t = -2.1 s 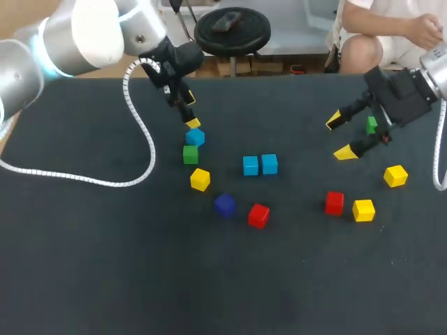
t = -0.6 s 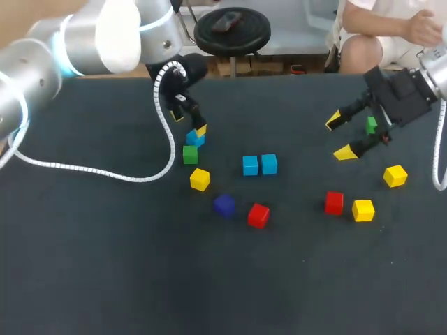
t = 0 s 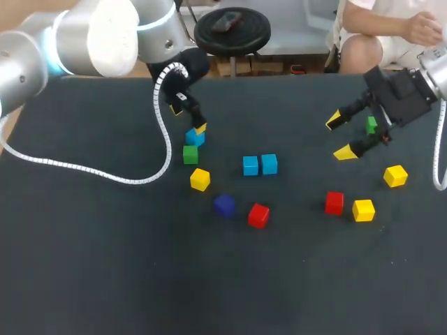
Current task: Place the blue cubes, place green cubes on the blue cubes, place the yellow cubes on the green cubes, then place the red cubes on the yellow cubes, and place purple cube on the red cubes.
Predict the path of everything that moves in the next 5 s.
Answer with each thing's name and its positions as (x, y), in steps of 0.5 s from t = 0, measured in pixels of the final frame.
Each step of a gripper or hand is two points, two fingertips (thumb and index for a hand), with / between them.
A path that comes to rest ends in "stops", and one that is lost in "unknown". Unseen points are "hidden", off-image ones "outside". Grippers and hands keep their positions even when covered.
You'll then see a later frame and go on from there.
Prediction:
light blue cube: (196, 137) (196, 137) (195, 135) (195, 133) (196, 131) (201, 127) (206, 130) (209, 136) (210, 137) (215, 145) (220, 155)
human hand: (435, 17)/(442, 30) (437, 20)/(442, 33) (437, 24)/(442, 34) (438, 27)/(442, 35) (438, 29)/(442, 34) (438, 22)/(442, 28) (440, 17)/(443, 23) (441, 13)/(444, 20) (441, 19)/(444, 27) (441, 24)/(443, 32) (441, 28)/(442, 36)
robot's left gripper: (179, 113)/(199, 131) (180, 125)/(201, 144) (179, 129)/(200, 149) (185, 131)/(200, 146) (192, 128)/(197, 136) (194, 125)/(196, 133) (206, 132)/(208, 141) (208, 136)/(209, 145) (207, 137)/(209, 146) (207, 137)/(209, 146) (218, 149)/(220, 159)

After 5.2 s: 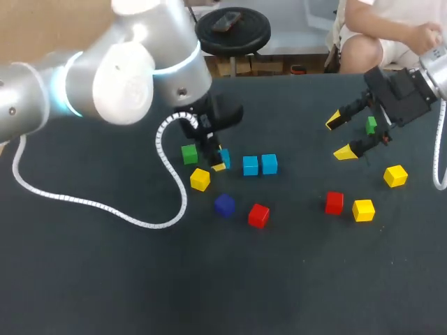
light blue cube: (222, 159) (224, 157) (226, 156) (229, 161) (231, 165) stops
human hand: (441, 29)/(442, 38) (433, 47)/(430, 64) (428, 49)/(425, 64) (424, 54)/(420, 67) (420, 59)/(415, 70) outside outside outside outside outside outside
robot's left gripper: (219, 157)/(220, 167) (221, 155)/(222, 165) (223, 155)/(224, 164) (224, 166)/(226, 175) (226, 164)/(228, 174) (225, 168)/(227, 178) (223, 162)/(225, 172) stops

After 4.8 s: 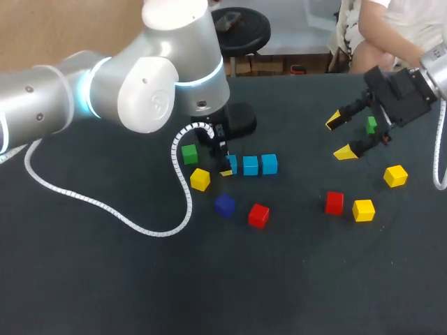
robot's left gripper: (225, 162)/(227, 172) (225, 163)/(227, 173) (225, 161)/(228, 178) (222, 146)/(227, 174) (216, 142)/(221, 173) (223, 148)/(227, 176) (225, 152)/(227, 175) (224, 160)/(226, 170) stops

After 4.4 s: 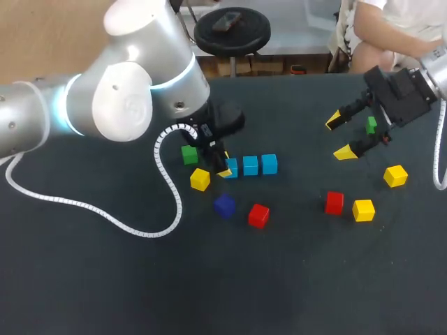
robot's left gripper: (225, 163)/(227, 173) (227, 163)/(228, 173) (226, 164)/(227, 174) (227, 162)/(228, 171) (226, 161)/(227, 173) (222, 151)/(226, 179) (212, 143)/(215, 170) (196, 133)/(200, 161) (191, 128)/(194, 158) (191, 128)/(194, 158) (196, 118)/(195, 150)

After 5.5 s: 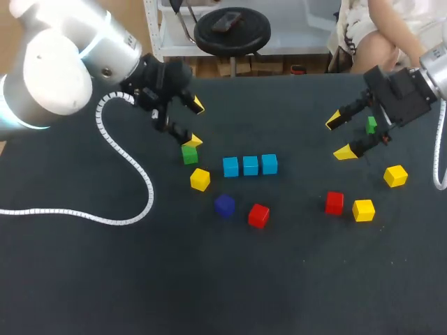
green cube: (374, 126) (374, 126) (374, 126) (374, 126) (374, 126) (374, 126) (374, 126) (372, 127) (362, 132) (349, 138) (336, 146)
robot's right gripper: (336, 155)/(329, 128) (344, 157)/(337, 128) (384, 143)/(383, 112) (393, 133)/(386, 101) (387, 132)/(377, 104) (381, 138)/(372, 111) (379, 135)/(369, 112) (373, 130)/(370, 122) (362, 133)/(359, 124) (350, 141)/(348, 132) (335, 152)/(334, 143)

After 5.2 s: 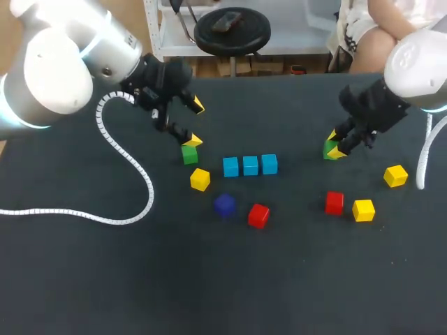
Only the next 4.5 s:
green cube: (332, 150) (330, 149) (330, 149) (330, 149) (330, 149) (330, 149) (329, 149) (331, 146) (332, 136) (330, 133)
robot's right gripper: (331, 155)/(330, 146) (329, 155)/(327, 139) (348, 154)/(345, 129) (344, 160)/(339, 134) (339, 160)/(333, 135) (333, 158)/(326, 134) (334, 155)/(329, 139) (333, 147)/(330, 138) (333, 135)/(331, 126) (333, 135)/(330, 126)

